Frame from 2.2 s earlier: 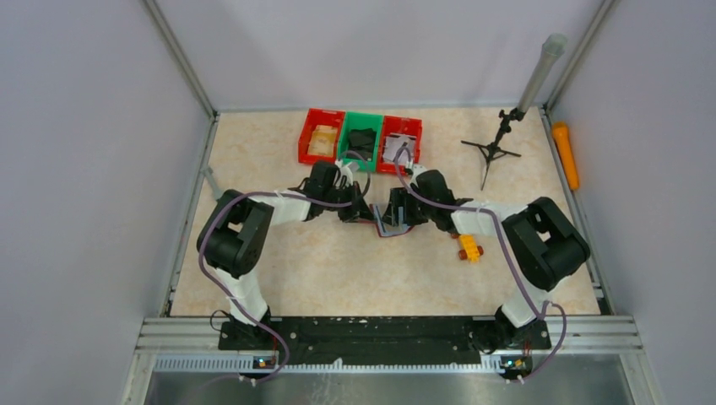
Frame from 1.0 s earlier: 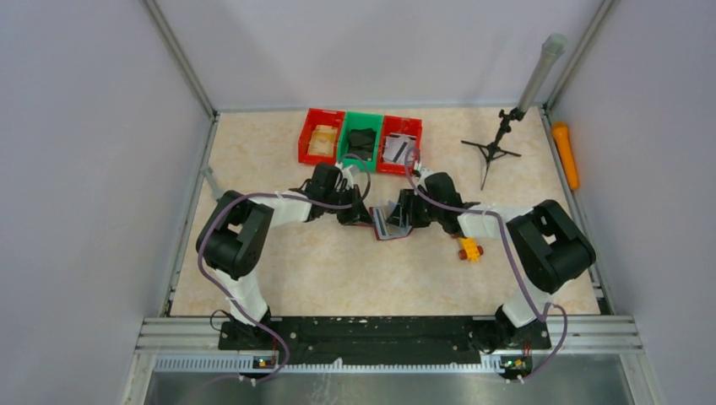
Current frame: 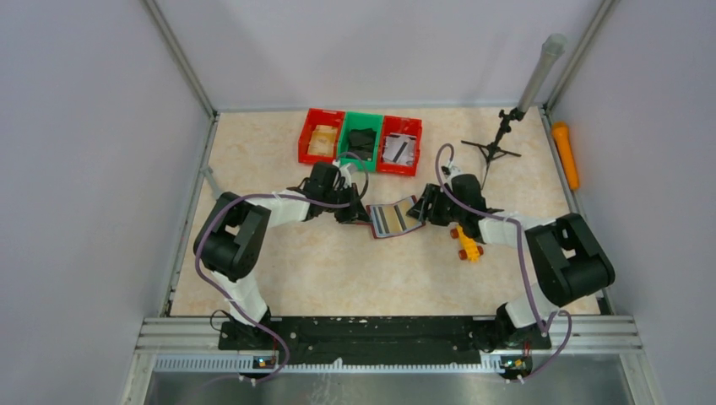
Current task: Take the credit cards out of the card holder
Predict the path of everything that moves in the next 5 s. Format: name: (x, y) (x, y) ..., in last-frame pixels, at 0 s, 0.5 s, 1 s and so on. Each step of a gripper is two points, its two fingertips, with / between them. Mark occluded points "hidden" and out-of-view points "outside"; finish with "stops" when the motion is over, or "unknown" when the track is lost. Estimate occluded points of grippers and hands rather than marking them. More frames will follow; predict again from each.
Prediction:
gold credit card: (406, 213) (404, 211) (401, 209) (398, 207) (399, 202) (399, 201) (398, 202) (395, 203) (396, 203) (394, 208) (391, 210)
robot's left gripper: (372, 221)/(372, 221) (369, 222)/(370, 222) (355, 215)/(365, 213) (378, 214)/(382, 214) (382, 215)/(384, 215) stops
robot's right gripper: (408, 213)/(420, 216) (408, 221)/(409, 221) (407, 220)/(408, 220) (402, 214)/(402, 214) (402, 213)/(403, 212) (402, 210)/(402, 210) (400, 211)/(401, 211) (398, 213)/(398, 213) (402, 210)/(404, 209) (410, 206)/(410, 206) (416, 206)/(416, 206)

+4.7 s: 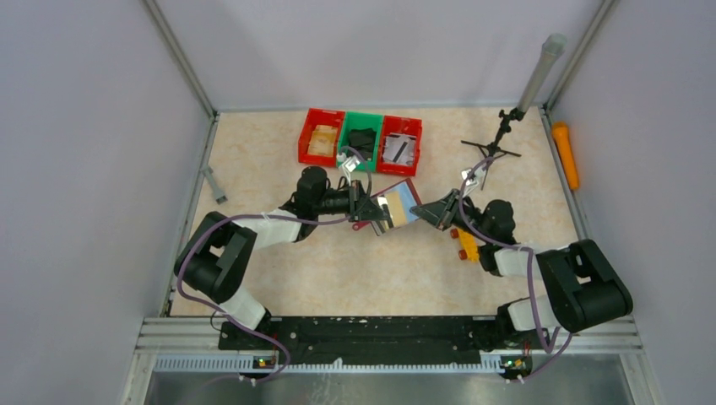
red card holder: (394, 207) (403, 210) (403, 216) (403, 219) (404, 216) (403, 214) (402, 215) stops
gold credit card: (394, 209) (389, 210) (359, 185) (338, 167) hidden (329, 145) hidden hidden hidden (323, 140) (323, 140)
robot's left gripper: (388, 215)/(388, 215) (384, 215)/(384, 215) (365, 209)/(365, 209) (321, 158)/(321, 158) (319, 126)/(319, 126) (314, 128)/(314, 128) (317, 133)/(318, 137) (312, 126)/(315, 139) (321, 136)/(346, 160) (336, 179)/(364, 180) (355, 222)/(379, 224)
robot's right gripper: (412, 207)/(412, 207) (420, 207)/(420, 207) (423, 217)/(423, 218) (423, 216)/(423, 217) (422, 214)/(423, 214) (419, 212)/(420, 212) (419, 212)/(419, 212) (419, 213)/(419, 213) (417, 211)/(417, 211) (416, 215)/(419, 216) (410, 215)/(422, 218)

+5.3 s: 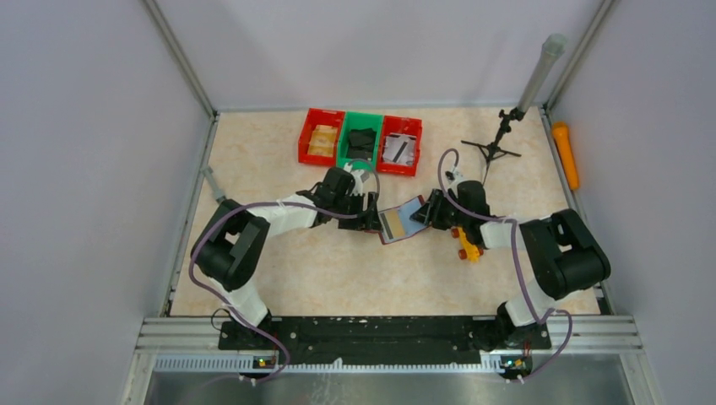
robot's left gripper: (364, 229)/(382, 229) (372, 229)/(386, 227) (373, 228)/(374, 228) (374, 226)/(374, 226) (375, 226)/(375, 226) (377, 225)/(383, 224) (382, 224)/(390, 222) (384, 226)/(385, 226) (385, 224)/(386, 224) (384, 217)/(385, 217) (384, 215)/(384, 215)
robot's right gripper: (411, 217)/(418, 219) (411, 219)/(411, 219) (409, 220)/(409, 220) (417, 215)/(422, 216) (412, 213)/(414, 213) (401, 224)/(401, 224) (398, 227)/(398, 227) (398, 226)/(398, 226) (401, 221)/(403, 221) (398, 213)/(400, 213) (394, 214)/(395, 214)

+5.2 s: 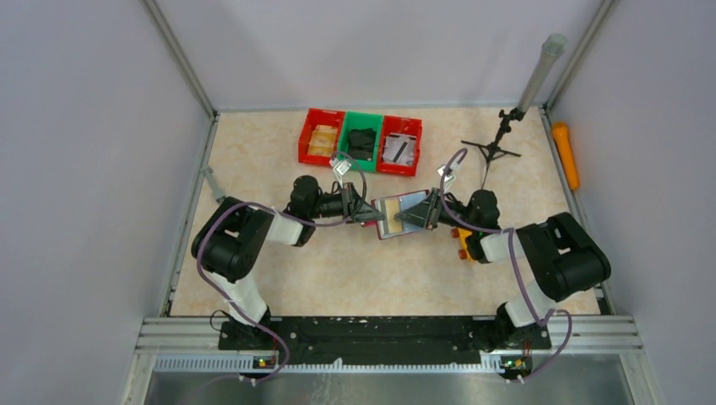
red card holder: (402, 215) (397, 225) (375, 239) (362, 244) (359, 246) (355, 250) (349, 258) (348, 260) (348, 262) (345, 262) (357, 249)
robot's left gripper: (384, 216)/(384, 215) (383, 215)/(384, 215) (380, 217)/(381, 217) (369, 221)/(373, 220) (359, 221)/(364, 221) (337, 235)/(342, 235) (324, 260)/(333, 258) (326, 270)/(334, 269) stops
robot's right gripper: (394, 215)/(395, 215) (400, 215)/(402, 215) (399, 221)/(402, 222) (391, 224)/(400, 225) (381, 235)/(389, 233) (370, 241)/(380, 237) (362, 248)/(373, 242) (357, 247)/(366, 242) (359, 250)/(362, 248) (354, 252)/(356, 251) (355, 261)/(357, 260)

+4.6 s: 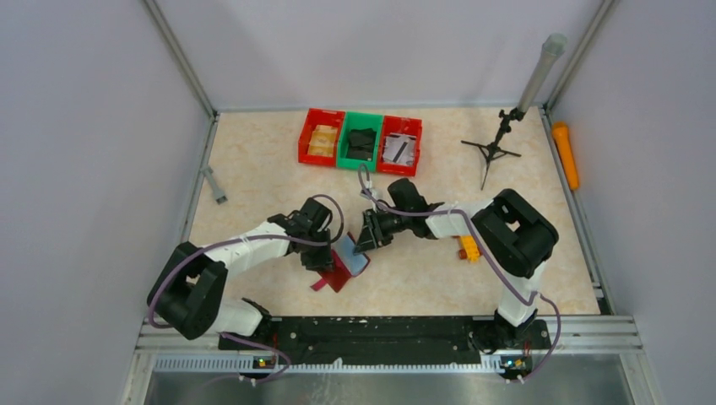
red card holder: (345, 262) (359, 247) (374, 233) (389, 218) (392, 208) (393, 209) (393, 212) (388, 215) (383, 221) (381, 224) (378, 225)
robot's left gripper: (327, 271)/(333, 271) (327, 271)/(333, 270) (328, 241)/(354, 240) (351, 206)/(370, 199) (368, 194)/(380, 189) (386, 201)/(398, 199) (386, 207)/(401, 207) (384, 205)/(386, 205) (380, 212)/(381, 212) stops
robot's right gripper: (353, 253)/(356, 252) (356, 260)/(357, 260) (386, 234)/(387, 234) (403, 223)/(404, 223) (407, 212)/(407, 212) (406, 216)/(406, 216) (406, 217)/(406, 217) (400, 215)/(408, 215) (400, 219)/(405, 220) (400, 223)/(401, 223) (393, 227)/(396, 227)

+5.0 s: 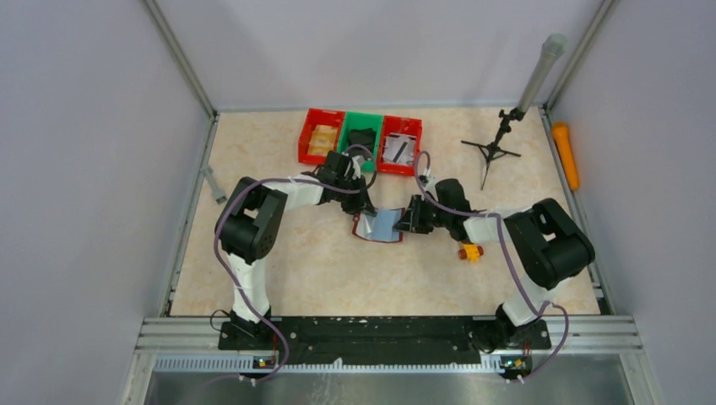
robot's left gripper: (375, 215)/(376, 214) (378, 214)/(379, 214) (380, 214)/(384, 213) (377, 212)/(398, 210) (384, 220)/(395, 220) (386, 224)/(392, 222) (384, 223)/(391, 221) (379, 220)/(398, 217) stops

